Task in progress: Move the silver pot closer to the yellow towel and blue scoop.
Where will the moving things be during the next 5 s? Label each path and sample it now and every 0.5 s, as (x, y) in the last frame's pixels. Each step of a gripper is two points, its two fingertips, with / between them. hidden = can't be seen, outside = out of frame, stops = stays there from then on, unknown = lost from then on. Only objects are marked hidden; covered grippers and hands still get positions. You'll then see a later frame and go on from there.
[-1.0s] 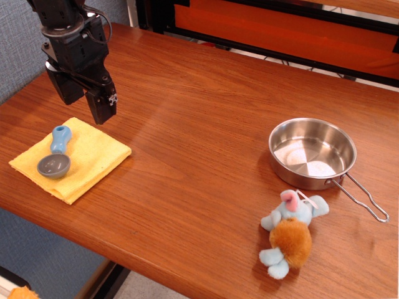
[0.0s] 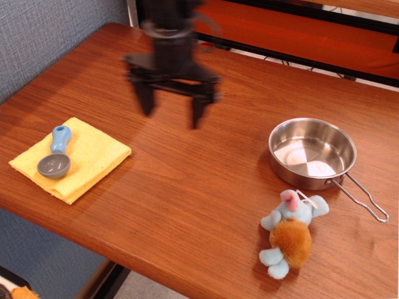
silver pot with wire handle: (314, 155) (314, 155) (314, 155) (316, 156) (323, 158) (317, 129) (256, 96) (194, 96) (169, 99) (159, 105) (158, 106)
black robot gripper: (148, 115)/(195, 128) (217, 119)/(268, 128) (246, 145)/(293, 157) (249, 159)/(288, 169) (272, 164)/(286, 163) (268, 136)/(281, 133) (211, 109)/(222, 105) (156, 111)/(167, 105) (134, 116)/(145, 110) (121, 120)/(141, 113) (124, 91)/(170, 92)

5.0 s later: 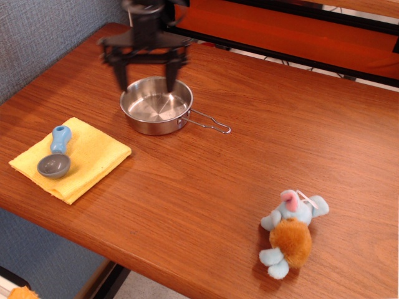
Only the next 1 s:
black robot gripper: (124, 91)/(170, 92) (203, 85)/(248, 108) (256, 102)/(302, 135)

